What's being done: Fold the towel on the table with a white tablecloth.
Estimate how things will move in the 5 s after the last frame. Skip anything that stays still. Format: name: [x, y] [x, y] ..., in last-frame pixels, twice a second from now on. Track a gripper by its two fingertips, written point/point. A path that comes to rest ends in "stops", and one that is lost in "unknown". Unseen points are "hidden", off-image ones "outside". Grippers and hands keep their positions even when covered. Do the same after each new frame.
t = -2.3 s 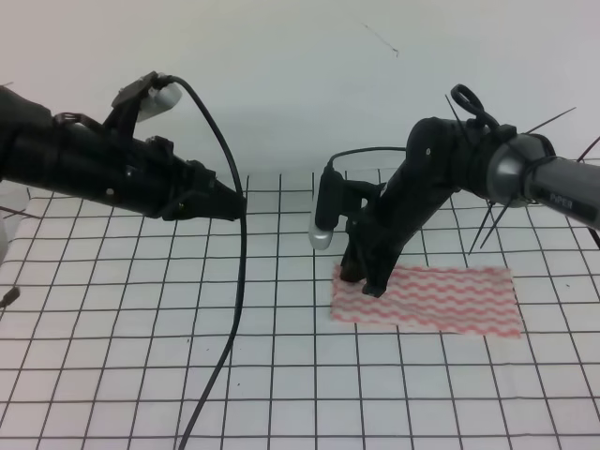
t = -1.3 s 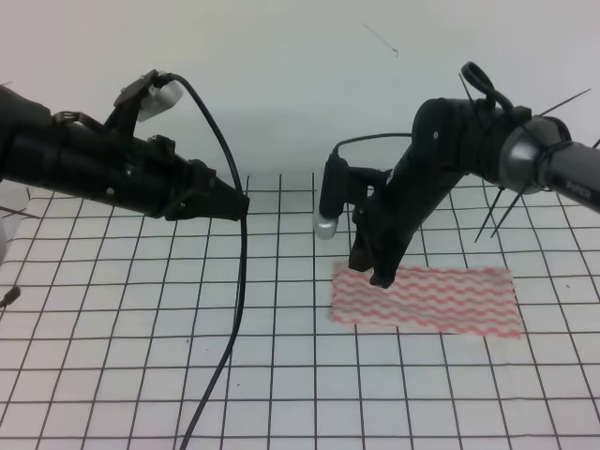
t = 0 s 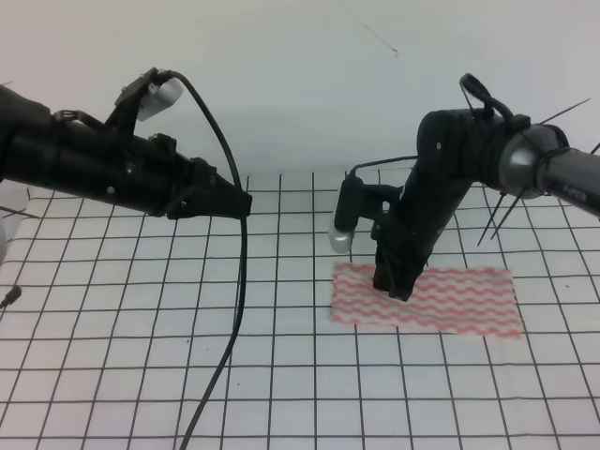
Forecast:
left gripper: [250, 198]/[247, 213] [246, 181]/[243, 195] [217, 146]/[213, 165] [151, 143]/[145, 167] [135, 203]/[132, 226] [156, 250]/[154, 271] [167, 255]/[166, 276] [169, 257]/[167, 277] stops
right gripper: [381, 287]/[400, 298] [422, 156]/[432, 168] [535, 135]/[542, 153] [538, 210]/[539, 228] [524, 233]/[521, 251] [508, 245]/[502, 273] [530, 267]/[522, 303] [530, 290]/[523, 329] [520, 294]/[512, 331] [515, 288]/[504, 324] [504, 284]/[493, 311]

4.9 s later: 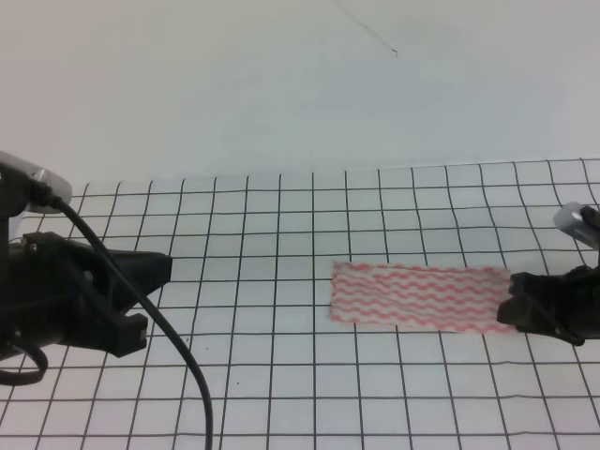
right gripper: [512, 283]/[499, 317] [472, 286]/[466, 300] [427, 287]/[427, 299] [473, 277]/[472, 293] [511, 290]/[508, 336] [501, 288]/[498, 331] [495, 271]/[488, 312] [497, 265]/[489, 302] [494, 263]/[488, 299] [496, 257]/[491, 290] [493, 265]/[485, 299]

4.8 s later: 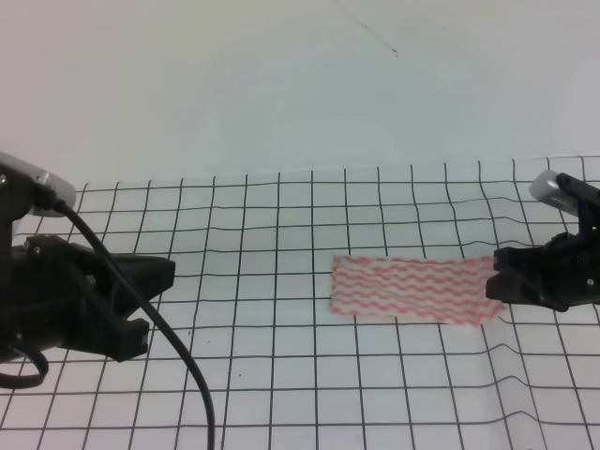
pink and white zigzag towel: [417, 289] [415, 291] [406, 290] [388, 286] [371, 280] [368, 281] [367, 281] [367, 281] [367, 281] [368, 286] [380, 292]
right gripper: [495, 259]/[487, 292] [491, 276]/[483, 309] [478, 258]/[469, 290] [411, 252]/[404, 281] [351, 250]/[346, 275] [337, 229]/[335, 247] [329, 222]/[330, 234] [345, 272]/[346, 285] [369, 236]/[373, 248] [373, 250]/[379, 263] [389, 299]/[397, 312]

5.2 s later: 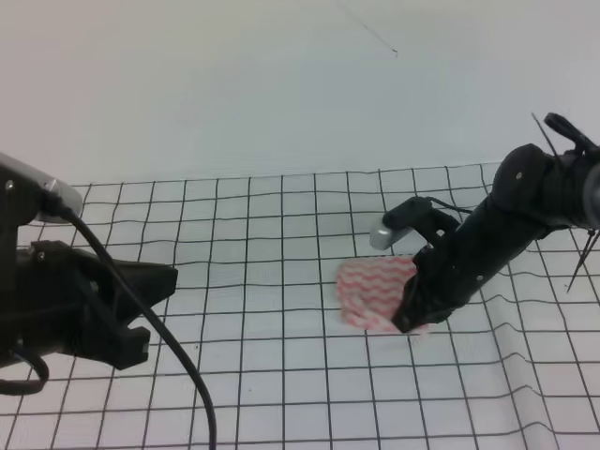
left gripper: [176, 270]/[173, 291] [176, 269]/[173, 289] [176, 270]/[173, 290] [177, 277]/[174, 299] [146, 289]/[146, 309] [110, 292]/[114, 312] [110, 290]/[114, 311] outside outside outside outside
right gripper: [396, 319]/[404, 331] [372, 291]/[381, 304] [361, 280]/[369, 292] [378, 197]/[384, 210] outside outside outside outside outside outside outside

